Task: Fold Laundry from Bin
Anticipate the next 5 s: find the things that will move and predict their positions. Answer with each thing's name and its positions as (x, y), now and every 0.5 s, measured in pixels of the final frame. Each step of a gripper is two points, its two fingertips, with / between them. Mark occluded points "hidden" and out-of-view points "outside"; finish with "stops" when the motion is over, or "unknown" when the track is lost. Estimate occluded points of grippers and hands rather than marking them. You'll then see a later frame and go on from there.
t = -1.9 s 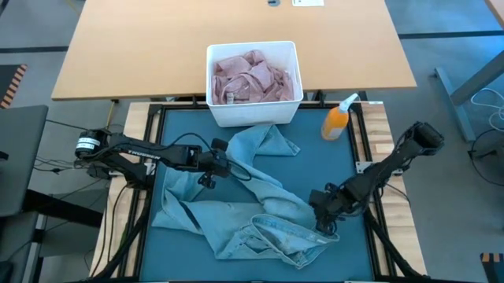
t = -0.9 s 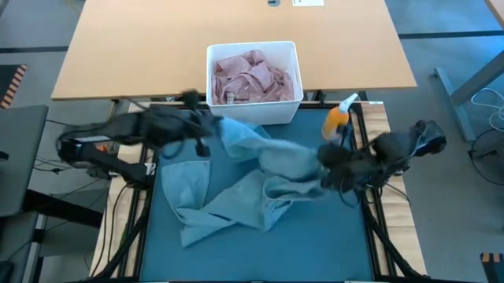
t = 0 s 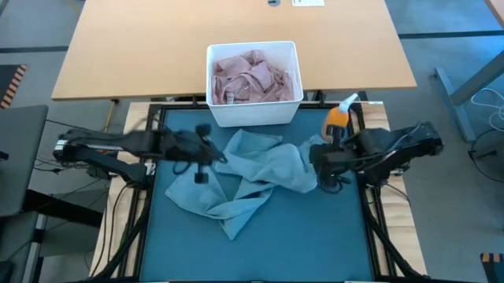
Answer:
light blue jeans: (249, 176) (251, 176) (251, 176) (249, 175) (247, 173) (245, 172) (245, 171) (247, 171) (248, 180) (250, 188) (249, 193)
robot's left gripper: (226, 157)/(226, 157) (216, 168)/(216, 171) (222, 162)/(221, 173) (222, 149)/(222, 149) (205, 115)/(205, 115) (180, 129)/(180, 129) (197, 170)/(197, 170) (201, 186)/(201, 186) (199, 167)/(199, 167) (197, 157)/(197, 157) (193, 138)/(193, 138)
robot's right gripper: (318, 155)/(318, 153) (319, 149)/(320, 148) (319, 149)/(320, 148) (321, 147)/(321, 146) (325, 99)/(326, 98) (321, 108)/(321, 107) (312, 140)/(312, 139) (307, 144)/(307, 143) (306, 150)/(306, 149) (309, 182)/(309, 181) (326, 234)/(326, 233)

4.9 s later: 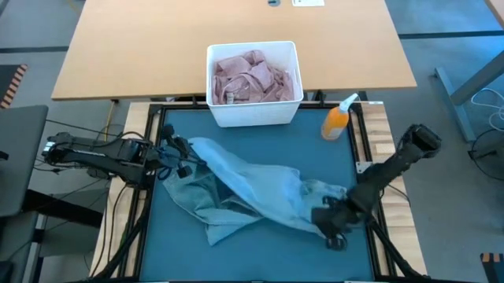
light blue jeans: (250, 195) (245, 185) (240, 175) (242, 177) (244, 181) (245, 183) (245, 183) (245, 183) (245, 183) (245, 184) (246, 187)
robot's left gripper: (194, 143)/(194, 143) (194, 120)/(194, 120) (172, 103)/(172, 103) (186, 126)/(186, 126) (193, 143)/(193, 143) stops
robot's right gripper: (324, 233)/(324, 232) (316, 183)/(316, 182) (314, 131)/(314, 131) (307, 178)/(306, 177) (310, 204)/(309, 201) (310, 206)/(311, 197) (324, 210)/(324, 202) (323, 209)/(323, 201) (325, 204)/(325, 203) (322, 207)/(322, 206) (320, 226)/(320, 221)

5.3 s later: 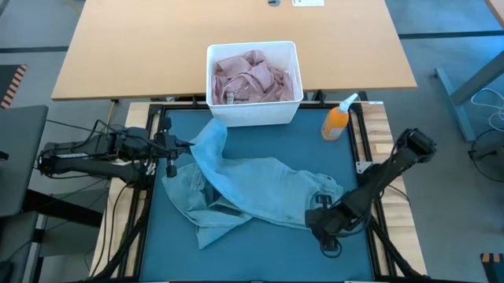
light blue jeans: (247, 189) (248, 192) (254, 198) (262, 208) (266, 213) (265, 213) (264, 213) (264, 213) (264, 213) (264, 214) (261, 207)
robot's left gripper: (195, 145)/(195, 145) (195, 145)/(195, 145) (193, 160)/(193, 160) (196, 190)/(196, 190) (196, 183)/(195, 186) (189, 154)/(191, 161) (182, 153)/(183, 161) (188, 159)/(190, 167) (207, 157)/(209, 163) (205, 173)/(206, 179) (191, 152)/(191, 153)
robot's right gripper: (314, 230)/(314, 222) (316, 226)/(316, 223) (332, 244)/(332, 243) (342, 250)/(342, 249) (348, 253)/(348, 252) (350, 253)/(350, 252) (350, 250)/(351, 250) stops

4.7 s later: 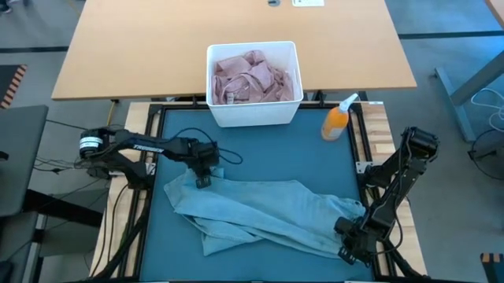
light blue jeans: (264, 214) (260, 203) (260, 198) (260, 194) (260, 192) (260, 192) (260, 192) (261, 190) stops
robot's left gripper: (203, 173)/(204, 175) (188, 133)/(188, 134) (166, 107)/(168, 109) (159, 95)/(163, 102) (198, 137)/(200, 144) (204, 168)/(204, 175) (208, 168)/(208, 180) (206, 162)/(206, 168) (201, 139)/(201, 140) (197, 135)/(197, 135) (211, 128)/(211, 128)

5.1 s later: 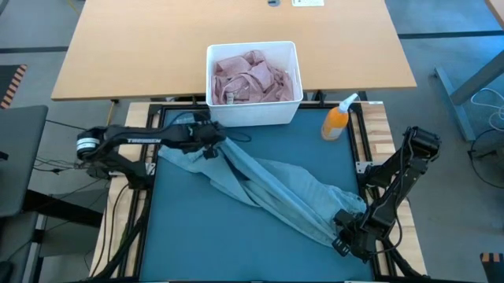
light blue jeans: (261, 186) (261, 185) (260, 184) (260, 184) (260, 184) (264, 186) (268, 183) (259, 172) (261, 182) (261, 187) (261, 188)
robot's left gripper: (211, 128)/(212, 129) (195, 123)/(197, 133) (197, 162)/(198, 172) (200, 166)/(200, 176) (198, 172)/(198, 175) (180, 170)/(180, 170) (173, 122)/(173, 122) (164, 100)/(164, 100) (193, 155)/(194, 156) (178, 133)/(181, 141) (172, 117)/(177, 126)

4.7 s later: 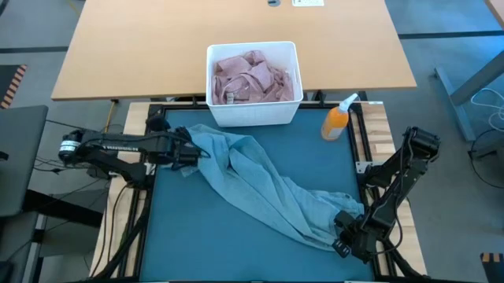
light blue jeans: (261, 187) (261, 188) (261, 189) (261, 189) (261, 189) (263, 190) (262, 192) (261, 195) (260, 198) (262, 192) (265, 186)
robot's left gripper: (167, 124)/(171, 133) (204, 136)/(206, 146) (222, 142)/(220, 152) (223, 143)/(218, 152) (212, 150)/(211, 151) (203, 174)/(203, 174) (185, 195)/(185, 195) (168, 216)/(168, 216) (165, 219)/(165, 219) (173, 210)/(173, 210) (181, 194)/(181, 194)
robot's right gripper: (343, 244)/(343, 243) (345, 244)/(345, 244) (342, 240)/(342, 240) (340, 238)/(341, 237) (339, 236)/(340, 235) (341, 240)/(342, 239) (343, 243)/(344, 242) (331, 245)/(333, 241) (275, 238)/(275, 234) (271, 210)/(272, 207) (277, 198)/(277, 197)

